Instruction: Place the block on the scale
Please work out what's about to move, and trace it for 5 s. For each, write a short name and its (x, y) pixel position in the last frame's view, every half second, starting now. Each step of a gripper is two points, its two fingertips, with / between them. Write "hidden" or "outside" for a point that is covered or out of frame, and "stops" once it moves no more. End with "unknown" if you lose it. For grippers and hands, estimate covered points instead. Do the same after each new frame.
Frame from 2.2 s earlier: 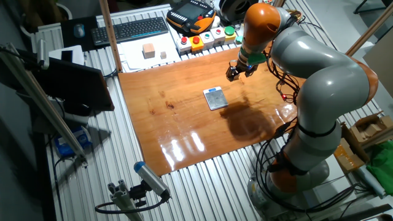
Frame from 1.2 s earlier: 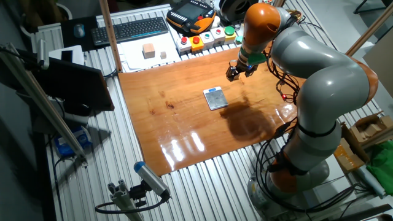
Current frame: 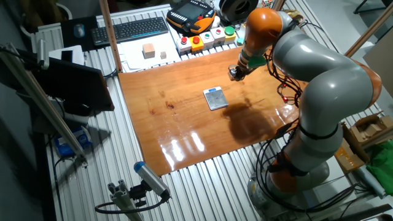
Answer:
gripper: (237, 79)/(237, 79) (237, 80)/(237, 80) (235, 81)/(235, 81) (236, 80)/(236, 80) (238, 78)/(238, 78) (238, 78)/(238, 78) (237, 76)/(237, 76) (237, 76)/(237, 76) (238, 76)/(238, 76) (237, 74)/(238, 74) (233, 73)/(241, 71)

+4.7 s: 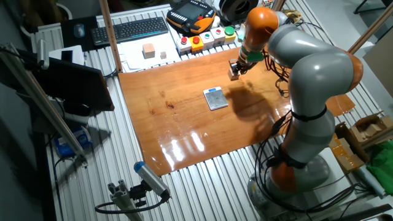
gripper: (235, 74)/(239, 73) (232, 72)/(242, 70) (230, 72)/(244, 69) stops

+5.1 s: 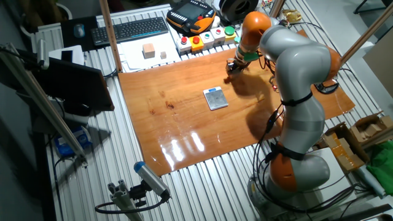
small wooden block: (234, 73) (233, 73) (231, 77) (228, 80) (225, 85) (223, 88) (220, 91) (218, 93) stops
gripper: (228, 73)/(236, 71) (227, 74)/(236, 72) (224, 78)/(233, 76) (222, 81)/(231, 79) (220, 84)/(229, 82) (217, 88)/(226, 86) (215, 92)/(224, 90) (212, 94)/(221, 93) stops

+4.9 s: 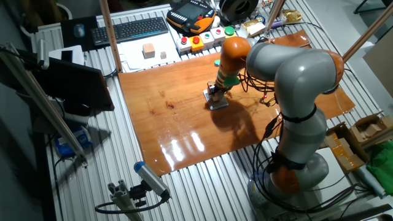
gripper: (212, 95)/(220, 93) (212, 95)/(220, 93) (211, 95)/(220, 93) (211, 95)/(220, 93) (211, 95)/(221, 93) (211, 94)/(221, 92) (212, 92)/(223, 90) (213, 90)/(224, 88) (219, 85)/(227, 84) (227, 81)/(229, 81) (231, 79)/(231, 79)

